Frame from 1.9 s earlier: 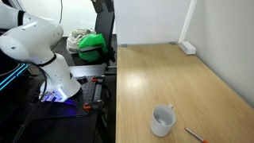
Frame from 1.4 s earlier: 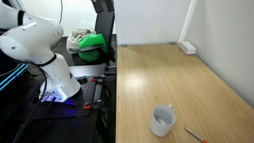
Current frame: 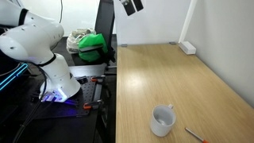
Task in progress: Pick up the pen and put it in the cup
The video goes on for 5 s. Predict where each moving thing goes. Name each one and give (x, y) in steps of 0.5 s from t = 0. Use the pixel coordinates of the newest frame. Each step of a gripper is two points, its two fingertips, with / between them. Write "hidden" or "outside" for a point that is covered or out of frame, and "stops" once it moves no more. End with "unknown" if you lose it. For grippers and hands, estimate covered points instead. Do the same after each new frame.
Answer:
gripper: (135, 13)/(142, 10) (161, 29)/(172, 19) (183, 42)/(198, 30) (201, 64)/(218, 51) (207, 81)/(224, 67) (208, 82)/(225, 68) (204, 90)/(220, 77) (208, 102)/(227, 92) (212, 113)/(233, 104) (212, 126)/(232, 118) (210, 134)/(228, 126)

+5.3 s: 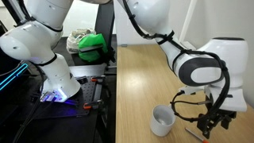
grey pen with orange cap: (200, 139) (200, 139) (200, 139) (201, 139) (202, 138) (209, 135) (219, 127) (232, 115) (237, 107) (229, 100) (222, 93)
gripper: (208, 137)/(225, 127) (204, 139)/(219, 130) (204, 141)/(219, 132) outside/(217, 137) outside/(215, 141) outside/(215, 141) (224, 132)/(226, 131) (239, 120)/(241, 118) (252, 113)/outside outside (240, 95)/(246, 95)

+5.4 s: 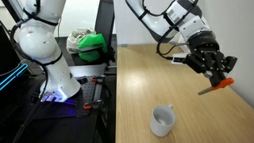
grey pen with orange cap: (216, 87) (211, 89) (206, 90) (200, 92) (191, 96) (182, 102) (176, 108) (172, 114) (162, 121) stops
gripper: (218, 85)/(224, 86) (202, 86)/(208, 87) (201, 89)/(206, 91) (202, 91)/(207, 92) (193, 95)/(197, 96) (183, 101)/(187, 102) (176, 108)/(180, 110) (173, 113)/(177, 114) (168, 111)/(179, 114) (159, 100)/(185, 107) (157, 90)/(186, 96)

